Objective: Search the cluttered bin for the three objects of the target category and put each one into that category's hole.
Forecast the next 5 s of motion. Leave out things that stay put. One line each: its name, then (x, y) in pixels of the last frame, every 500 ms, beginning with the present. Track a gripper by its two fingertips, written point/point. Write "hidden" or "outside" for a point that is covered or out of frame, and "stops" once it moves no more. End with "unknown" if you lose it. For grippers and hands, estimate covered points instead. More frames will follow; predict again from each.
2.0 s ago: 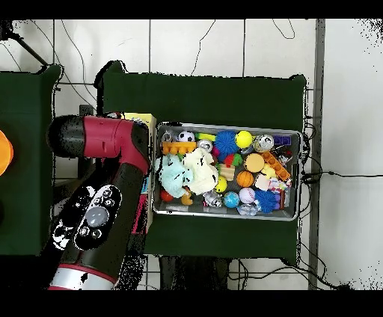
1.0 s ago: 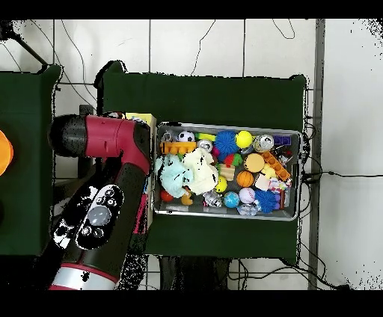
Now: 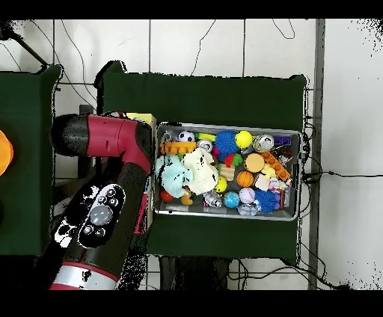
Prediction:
gripper: (131, 123)/(135, 135) (131, 123)/(135, 135) (131, 123)/(135, 135) (129, 121)/(134, 133) (130, 121)/(134, 134) (130, 121)/(134, 134) (139, 120)/(143, 132) (145, 121)/(147, 127) (146, 121)/(146, 121) stops

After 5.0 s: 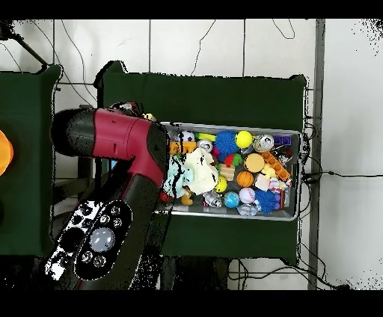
gripper: (147, 120)/(147, 120) (147, 121)/(147, 121) (149, 124)/(149, 124) (151, 127)/(151, 127) (151, 129)/(151, 129) (151, 131)/(151, 131) (150, 132)/(150, 132) (150, 133)/(150, 133) (148, 129)/(148, 129) (146, 125)/(146, 125) (145, 123)/(145, 123)

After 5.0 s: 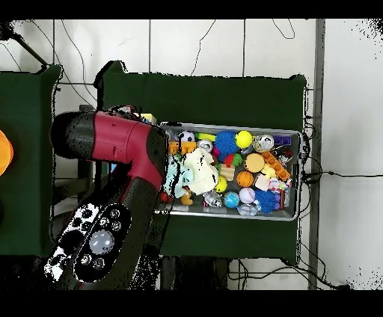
gripper: (145, 123)/(145, 123) (146, 126)/(146, 126) (147, 131)/(147, 131) (144, 134)/(144, 134) (136, 138)/(136, 138) (136, 136)/(136, 136) (140, 131)/(140, 131) (141, 131)/(141, 131) (141, 130)/(141, 130) (142, 132)/(142, 132) (144, 136)/(144, 136)

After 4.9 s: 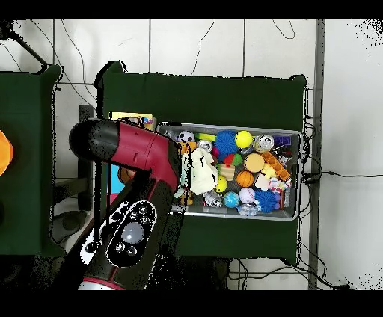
gripper: (144, 136)/(144, 136) (144, 138)/(144, 138) (144, 139)/(144, 139) (143, 138)/(143, 138) (138, 131)/(138, 131) (136, 125)/(136, 125) (133, 119)/(133, 119) (131, 119)/(131, 119) (132, 120)/(132, 120) (133, 122)/(133, 122) (135, 124)/(135, 124)

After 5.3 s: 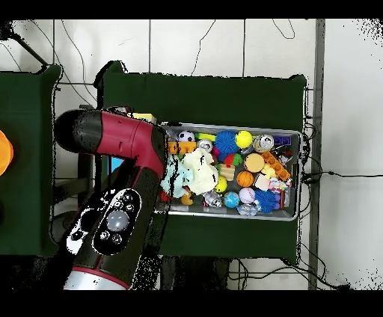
colorful crumpled carton: (142, 127) (143, 125) (144, 120) (142, 116) (141, 112) (140, 115) (136, 126) (134, 133) (134, 136) (133, 137) hidden
gripper: (135, 125)/(135, 125) (137, 125)/(137, 125) (139, 122)/(139, 122) (138, 119)/(138, 119) (137, 117)/(137, 117) (137, 117)/(137, 117) (131, 135)/(131, 135) (129, 142)/(129, 142) (132, 139)/(132, 139) (142, 132)/(142, 132) (142, 132)/(142, 132)

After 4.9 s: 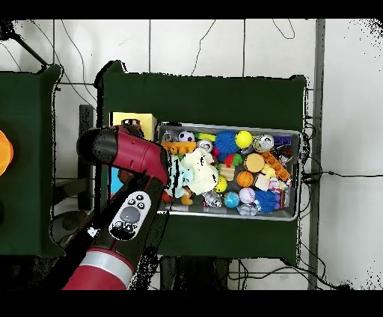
colorful crumpled carton: hidden hidden hidden (140, 146) (144, 150) (145, 154) (147, 158) (147, 157) (149, 156) (146, 158) (146, 158)
gripper: (143, 132)/(143, 132) (142, 131)/(142, 131) (141, 134)/(141, 134) (141, 138)/(141, 138) (146, 141)/(146, 141) (147, 144)/(147, 144) (150, 145)/(150, 145) (154, 138)/(154, 138) (158, 138)/(158, 138) (148, 141)/(152, 155) (143, 145)/(147, 159)

